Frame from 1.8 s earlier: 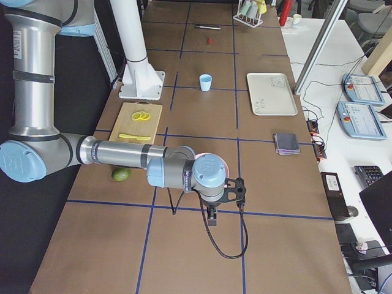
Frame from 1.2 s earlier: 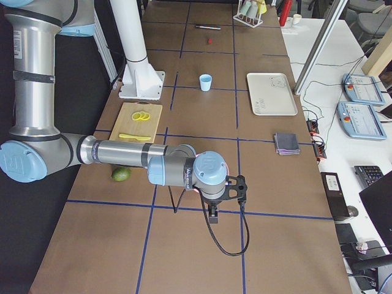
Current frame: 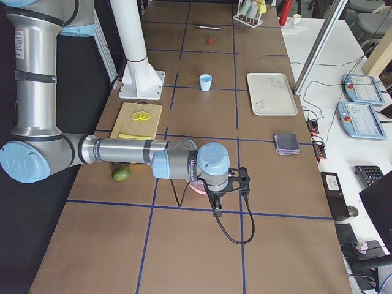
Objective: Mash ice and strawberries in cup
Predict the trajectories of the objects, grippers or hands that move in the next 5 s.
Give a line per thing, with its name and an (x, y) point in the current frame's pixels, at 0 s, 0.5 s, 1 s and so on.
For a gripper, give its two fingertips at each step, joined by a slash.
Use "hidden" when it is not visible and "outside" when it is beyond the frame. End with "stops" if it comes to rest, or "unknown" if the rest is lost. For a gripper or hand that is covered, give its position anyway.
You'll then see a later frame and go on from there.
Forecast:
clear ice cube: hidden hidden (213, 184) (213, 184) (213, 184) (213, 184) (213, 184) (213, 184) (215, 180) (217, 171) (218, 156)
robot's right gripper: (216, 186)/(218, 209) (218, 170)/(219, 190) (216, 165)/(217, 181) (215, 164)/(215, 177) (212, 168)/(213, 179) (212, 170)/(213, 181) (212, 172)/(213, 183) (210, 174)/(211, 184) (210, 175)/(211, 183) (212, 172)/(213, 176) (222, 152)/(222, 156)

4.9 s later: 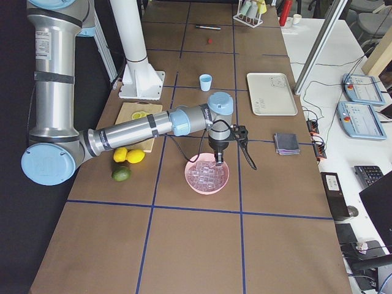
clear ice cube: (219, 164) (216, 135) (212, 106) (209, 76) (207, 76) (205, 77) hidden hidden hidden hidden hidden
robot's right gripper: (217, 161)/(217, 165) (228, 120)/(229, 124) (218, 84)/(218, 87) (209, 74)/(209, 76) (206, 74)/(205, 76) (205, 74)/(204, 77) (205, 70)/(204, 79) (211, 65)/(210, 75) (213, 73)/(213, 84) (211, 98)/(214, 111) (206, 137)/(209, 153)

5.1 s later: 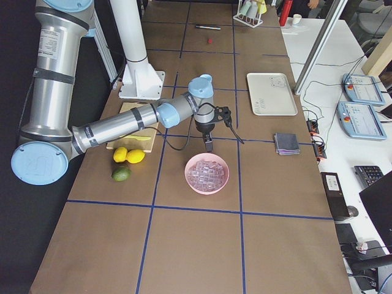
clear ice cube: (203, 183) (203, 183) (203, 183) (203, 183) (203, 183) (203, 183) (203, 183) (202, 178) (199, 170) (202, 149) (215, 109)
robot's right gripper: (205, 145)/(208, 161) (204, 159)/(206, 175) (203, 167)/(204, 179) (207, 170)/(208, 182) (206, 171)/(206, 182) (203, 172)/(203, 183) (201, 172)/(202, 183) (201, 174)/(201, 183) (200, 174)/(201, 178) (200, 151)/(200, 156) (216, 107)/(217, 111)

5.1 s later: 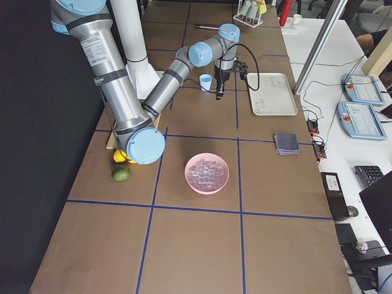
clear ice cube: (219, 99) (213, 77) (209, 75) (205, 75) (204, 77) hidden hidden hidden hidden hidden hidden
robot's right gripper: (218, 96)/(218, 99) (213, 73)/(212, 76) (206, 71)/(206, 73) (204, 73)/(204, 75) (205, 73)/(204, 77) (207, 68)/(205, 77) (213, 71)/(211, 81) (215, 85)/(214, 98) (215, 116)/(217, 131) (214, 141)/(216, 158) (211, 156)/(212, 171)

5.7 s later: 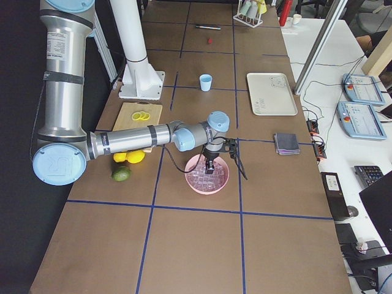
clear ice cube: (208, 176) (208, 176) (208, 176) (208, 172) (208, 165) (207, 141) (206, 105) (206, 71) (205, 73) (204, 74) hidden
robot's right gripper: (206, 161)/(207, 173) (206, 162)/(206, 174) (205, 164)/(206, 176) (204, 166)/(205, 176) (205, 165)/(205, 169) (209, 132)/(210, 135) (212, 87)/(212, 90) (206, 69)/(205, 71) (205, 70)/(204, 72) (204, 73)/(203, 75) (204, 72)/(203, 77)

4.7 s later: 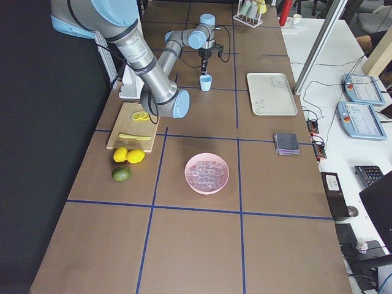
robot's left gripper: outside outside outside (218, 4)/(217, 8) (215, 20)/(215, 25) (215, 30)/(214, 35) (212, 35)/(212, 41) (210, 37)/(210, 43) stops
robot's right gripper: (204, 73)/(203, 75) (204, 71)/(203, 77) (209, 64)/(208, 73) (223, 71)/(223, 82) (234, 91)/(237, 104) (235, 113)/(240, 129) (235, 118)/(239, 134) (235, 118)/(239, 134) (235, 117)/(239, 133) (234, 116)/(238, 133) (232, 123)/(237, 139)

